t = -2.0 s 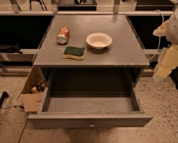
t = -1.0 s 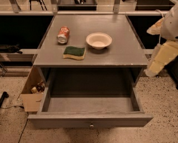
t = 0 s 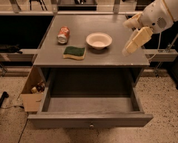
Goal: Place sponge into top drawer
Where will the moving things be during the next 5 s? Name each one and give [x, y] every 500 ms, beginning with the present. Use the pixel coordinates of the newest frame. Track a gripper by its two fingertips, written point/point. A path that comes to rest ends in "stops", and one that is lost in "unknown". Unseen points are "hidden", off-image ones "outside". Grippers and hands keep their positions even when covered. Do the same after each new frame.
robot gripper: [124, 54]/[123, 24] [115, 45]/[120, 17] [105, 36]/[116, 10] [99, 38]/[109, 12] [92, 41]/[102, 14] [87, 45]/[96, 19] [83, 52]/[91, 27] [74, 58]/[81, 34] [66, 62]/[70, 40] [66, 61]/[70, 42] [66, 57]/[68, 48]

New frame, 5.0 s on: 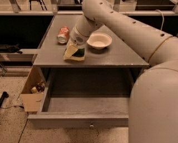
green and yellow sponge: [75, 54] [75, 54] [76, 54] [88, 57] [103, 60] [106, 63] [108, 67] [106, 84] [104, 89] [104, 94] [106, 106]
robot gripper: [66, 57]/[68, 48] [66, 57]/[68, 48] [67, 57]/[69, 48] [78, 59]/[80, 49] [92, 61]/[95, 50] [94, 64]/[97, 54] [97, 68]/[100, 57] [94, 84]/[98, 74] [93, 89]/[98, 79] [93, 94]/[98, 84] [95, 105]/[99, 95]

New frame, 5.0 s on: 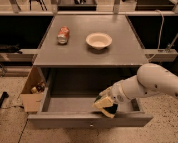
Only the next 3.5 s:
green and yellow sponge: [106, 106] [103, 102] [96, 96] [98, 100] stops
robot gripper: [95, 105]/[99, 95] [92, 102]/[96, 92] [85, 95]/[90, 86] [88, 99]/[93, 90] [89, 100]/[95, 93] stops

